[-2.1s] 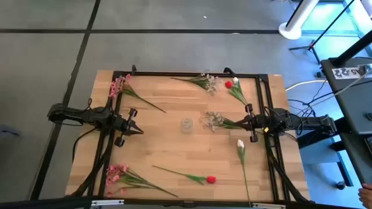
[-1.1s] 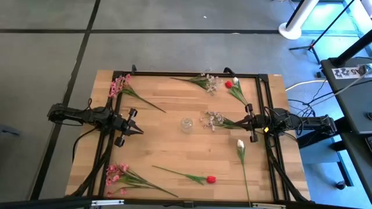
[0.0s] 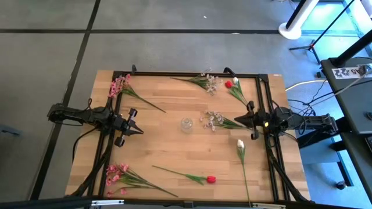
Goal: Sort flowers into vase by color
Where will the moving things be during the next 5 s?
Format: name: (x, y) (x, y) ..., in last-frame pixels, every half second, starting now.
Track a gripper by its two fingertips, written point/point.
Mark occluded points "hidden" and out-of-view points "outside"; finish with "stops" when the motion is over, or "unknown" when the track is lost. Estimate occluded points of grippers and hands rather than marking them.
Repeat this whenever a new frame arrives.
white blossom sprig: (223, 122) (223, 122) (223, 122) (223, 122) (212, 110) (196, 94) (182, 88) (178, 96) (177, 107) (174, 110) (174, 110)
robot's right gripper: (234, 119)/(234, 119) (231, 119)/(231, 119) (230, 130)/(232, 123) (227, 126)/(228, 120) (222, 122)/(222, 121) (197, 93)/(197, 93) (185, 96)/(185, 95) (181, 101)/(182, 101) (184, 112)/(185, 109) (194, 119)/(196, 112) (233, 150)/(239, 146)

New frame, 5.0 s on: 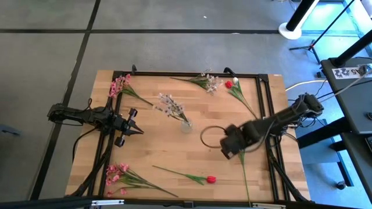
white tulip: (243, 164) (242, 164) (226, 145) (205, 116) (199, 92) (193, 98) (189, 105) (188, 109) (187, 112) stops
robot's left gripper: (143, 133)/(143, 134) (143, 133)/(143, 134) (143, 133)/(143, 134) (143, 133)/(143, 134) (143, 133)/(143, 134) (143, 133)/(142, 134) (103, 112)/(102, 113) (121, 106)/(121, 107) (142, 100)/(142, 100) (143, 100)/(143, 100) (148, 104)/(148, 104)
robot's right gripper: (233, 150)/(239, 146) (235, 155)/(241, 153) (230, 149)/(230, 149) (203, 101)/(203, 100) (197, 86)/(197, 86) (193, 89)/(193, 89) (187, 99)/(188, 98) (185, 111)/(186, 110) (198, 121)/(203, 112) (234, 98)/(241, 94) (236, 91)/(242, 88)

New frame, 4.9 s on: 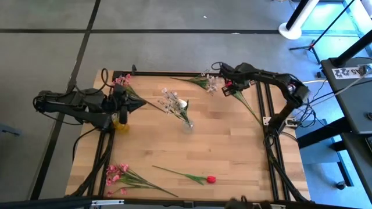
white tulip: (185, 112) (185, 112) (185, 112) (185, 112) (185, 112) (184, 114) (185, 117) (185, 119) stops
white tulip: (243, 97) (243, 97) (241, 95) (227, 69) (204, 88) (195, 96) (194, 98) (193, 101) (191, 104) (189, 107) (189, 108)
robot's left gripper: (147, 103)/(147, 103) (152, 104)/(152, 104) (151, 101)/(151, 101) (151, 101)/(151, 101) (152, 100)/(152, 100) (152, 100)/(152, 100) (152, 100)/(152, 100) (148, 95)/(148, 95) (140, 93)/(140, 93) (139, 90)/(139, 90) (140, 97)/(141, 97)
robot's right gripper: (235, 92)/(241, 89) (237, 91)/(242, 89) (235, 89)/(236, 89) (221, 66)/(221, 66) (199, 91)/(199, 90) (191, 95)/(192, 95) (192, 97)/(192, 97) (190, 102)/(190, 101) (191, 113)/(193, 107) (212, 96)/(217, 85) (212, 84)/(217, 76)

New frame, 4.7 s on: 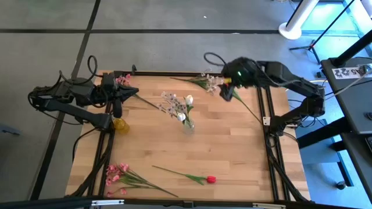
white blossom sprig: (202, 82) (202, 82) (202, 82) (202, 80) (201, 81) (198, 83) (195, 85) (193, 86) (192, 86) (185, 72) (185, 65)
robot's left gripper: (139, 91)/(139, 91) (142, 98)/(143, 98) (145, 96)/(145, 96) (140, 92)/(141, 93) (136, 87)/(139, 91) (160, 99)/(161, 103) (174, 108)/(175, 110) (182, 109)/(183, 112) (183, 110)/(183, 111) (179, 103)/(179, 103) (173, 75)/(173, 75)
robot's right gripper: (218, 85)/(224, 75) (208, 89)/(213, 82) (206, 87)/(209, 81) (209, 87)/(209, 86) (209, 73)/(209, 73) (206, 82)/(206, 82) (205, 86)/(205, 86) (202, 86)/(202, 85) (203, 86)/(203, 85) (202, 85)/(203, 82) (192, 71)/(196, 64)

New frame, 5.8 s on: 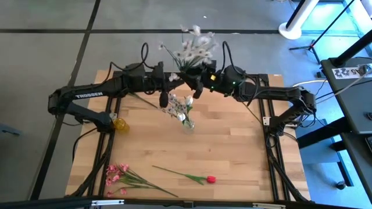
white blossom sprig: (176, 108) (175, 108) (175, 109) (174, 108) (174, 108) (174, 108) (174, 108) (176, 107) (182, 104) (184, 102) (187, 99)
white tulip: (189, 108) (189, 108) (189, 108) (187, 110) (186, 112) (185, 114) (184, 115) (184, 114) (189, 110) (193, 109) (193, 110)
white blossom sprig: (190, 57) (202, 49) (211, 48) (210, 67) (209, 87) (208, 104) (206, 107) (202, 110) (199, 114) stops
robot's left gripper: (184, 83)/(184, 83) (183, 82)/(183, 82) (155, 74)/(157, 80) (133, 75)/(133, 80) (135, 74)/(135, 78) (135, 76)/(136, 80) (136, 76)/(137, 80) (143, 77)/(144, 81) (142, 75)/(144, 79) (143, 78)/(144, 82) (143, 79)/(144, 83)
robot's right gripper: (178, 73)/(180, 67) (180, 68)/(180, 67) (198, 65)/(198, 65) (201, 101)/(201, 100) (198, 107)/(198, 107) (195, 111)/(195, 111) (195, 113)/(195, 113) (190, 115)/(191, 114) (190, 119)/(190, 117) (192, 122)/(194, 113) (192, 123)/(195, 112)

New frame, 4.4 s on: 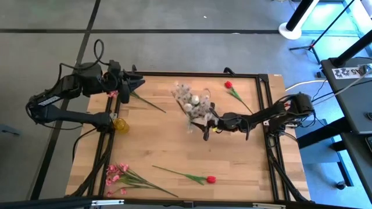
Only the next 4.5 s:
pink blossom sprig: (129, 91) (129, 91) (129, 91) (129, 91) (129, 91) (129, 91) (129, 91) (133, 91) (144, 74) (142, 64)
robot's left gripper: (143, 77)/(144, 81) (143, 79)/(145, 83) (142, 80)/(144, 84) (144, 86)/(145, 90) (140, 91)/(144, 93) (133, 92)/(138, 91) (130, 93)/(134, 91) (137, 95)/(139, 94) (147, 76)/(148, 76) (145, 72)/(146, 72)
robot's right gripper: (191, 122)/(193, 114) (192, 123)/(195, 113) (196, 121)/(198, 111) (214, 114)/(218, 104) (231, 93)/(238, 86) (236, 76)/(243, 69) (229, 78)/(235, 70) (218, 81)/(224, 73) (218, 78)/(223, 69) (223, 82)/(225, 72)

